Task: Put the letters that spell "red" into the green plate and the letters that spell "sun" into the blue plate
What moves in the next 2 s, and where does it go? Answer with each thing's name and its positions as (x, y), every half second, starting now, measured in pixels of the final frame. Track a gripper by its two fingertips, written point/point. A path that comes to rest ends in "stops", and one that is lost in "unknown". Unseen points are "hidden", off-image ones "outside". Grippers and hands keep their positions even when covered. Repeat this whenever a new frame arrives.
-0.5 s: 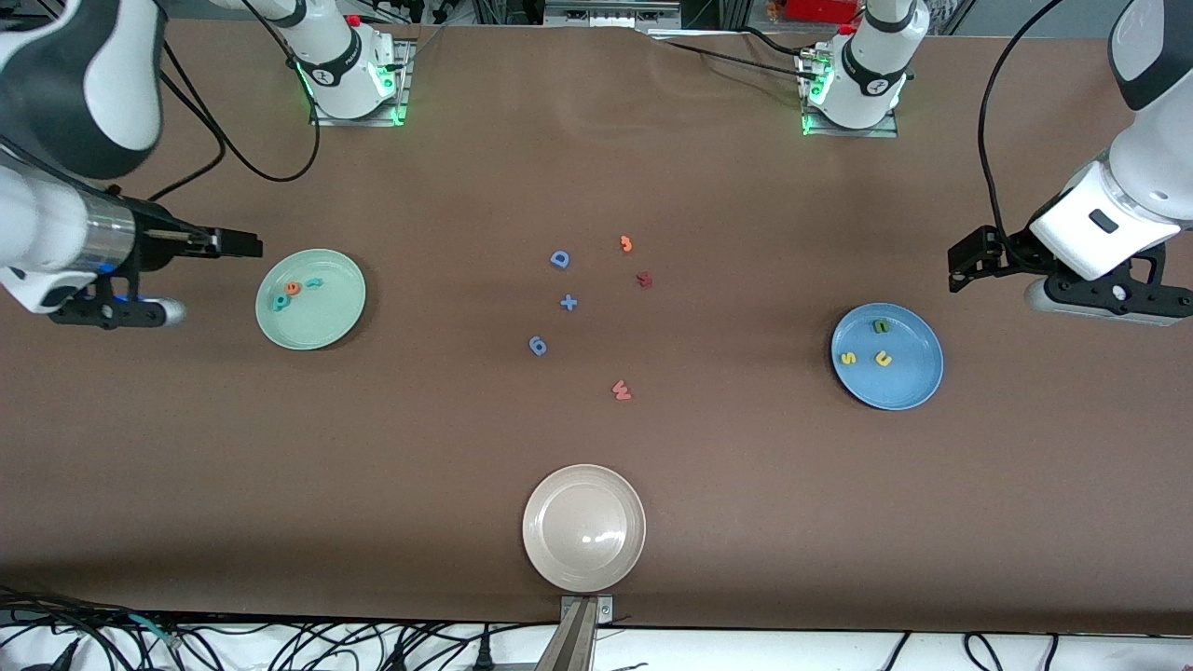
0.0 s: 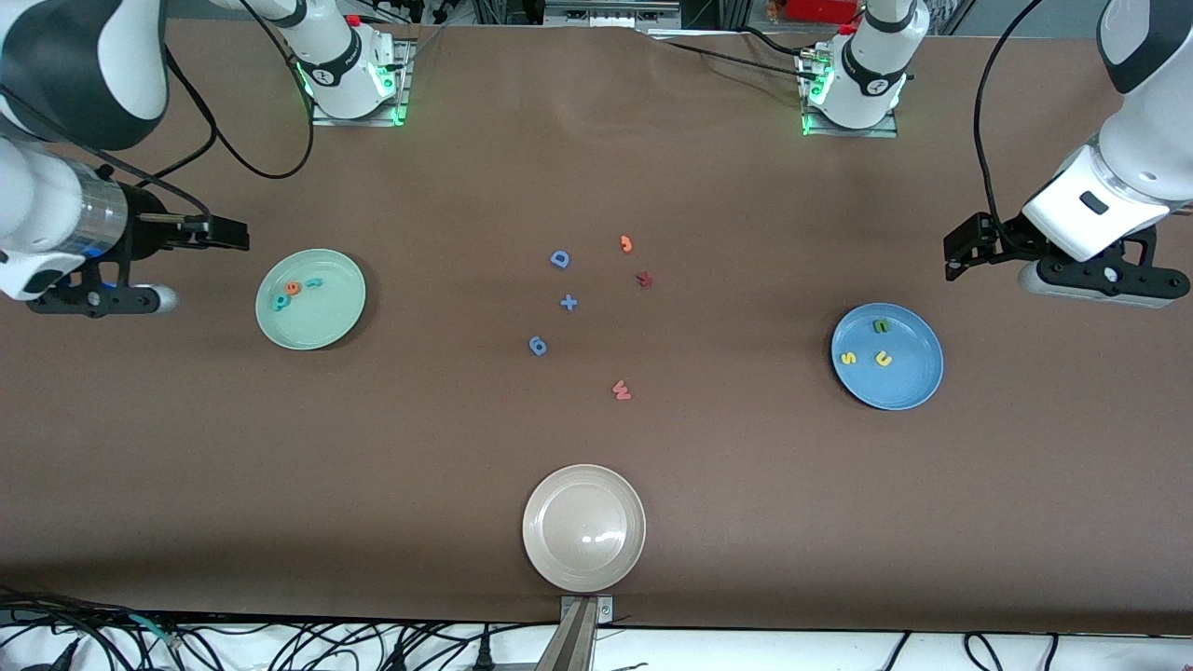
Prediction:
robot's right gripper: (175, 242)/(244, 242) (176, 262)/(243, 259) (153, 273)/(223, 265) (151, 263)/(221, 255) (157, 256)/(226, 250)

